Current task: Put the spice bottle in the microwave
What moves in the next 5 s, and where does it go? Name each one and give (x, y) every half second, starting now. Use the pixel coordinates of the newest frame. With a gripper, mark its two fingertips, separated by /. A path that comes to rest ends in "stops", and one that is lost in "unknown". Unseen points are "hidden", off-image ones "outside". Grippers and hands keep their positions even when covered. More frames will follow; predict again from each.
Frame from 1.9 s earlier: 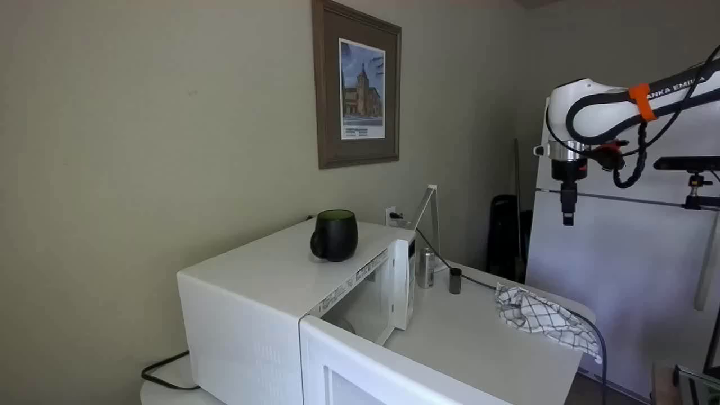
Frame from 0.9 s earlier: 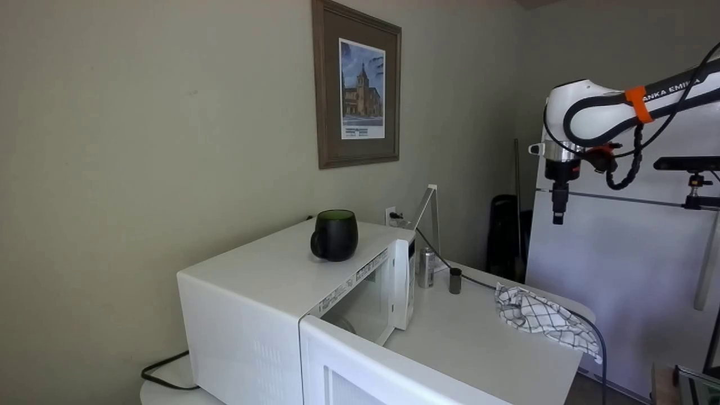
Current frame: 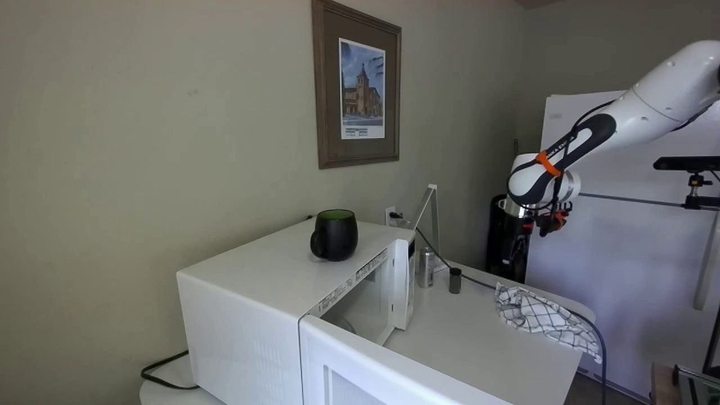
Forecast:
gripper: (518, 263)/(508, 271) (495, 261)/(480, 267) (487, 258)/(471, 264) (482, 263)/(466, 268) (478, 272)/(460, 278) (472, 277)/(452, 281) (466, 277)/(446, 281) (465, 278)/(445, 282) (462, 277)/(446, 280) (456, 278)/(446, 280) (448, 268)/(440, 271)

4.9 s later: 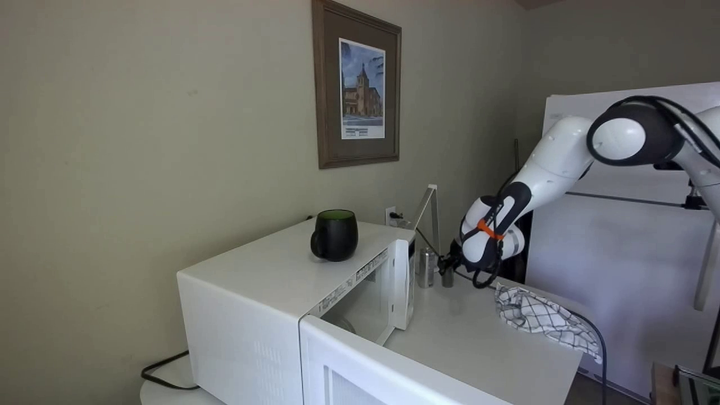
spice bottle with black cap: (448, 275) (447, 270) (443, 282) (438, 295) (418, 304) (400, 317) (387, 322) (373, 318) (352, 322) (339, 330) (337, 330)
gripper: (450, 271)/(441, 274) (450, 264)/(442, 267) (448, 267)/(441, 271) (438, 292)/(433, 297) (417, 297)/(414, 306) (403, 312)/(401, 324) (383, 314)/(381, 327) (379, 313)/(376, 325) (348, 315)/(344, 327) (338, 322)/(332, 334) (336, 321)/(328, 333)

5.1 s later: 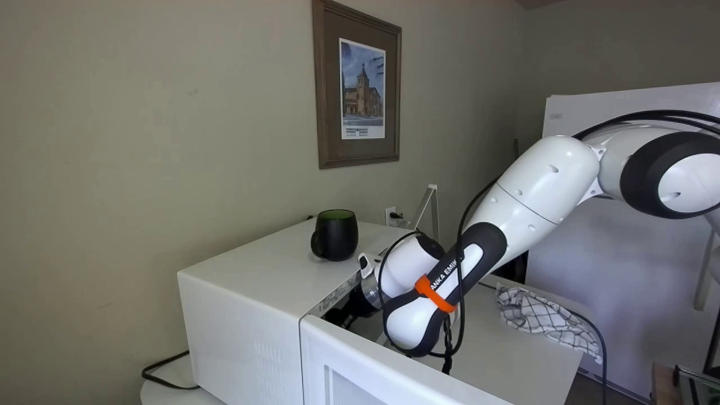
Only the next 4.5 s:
spice bottle with black cap: (336, 330) (341, 336) (356, 335) (348, 336) (340, 336) (335, 336) stops
gripper: (334, 321)/(326, 333) (341, 330)/(333, 342) (355, 327)/(347, 338) (342, 315)/(333, 327) (338, 327)/(329, 339) (335, 327)/(326, 339) (341, 320)/(324, 343) (353, 331)/(339, 355) (382, 339)/(374, 363) (436, 326)/(436, 346)

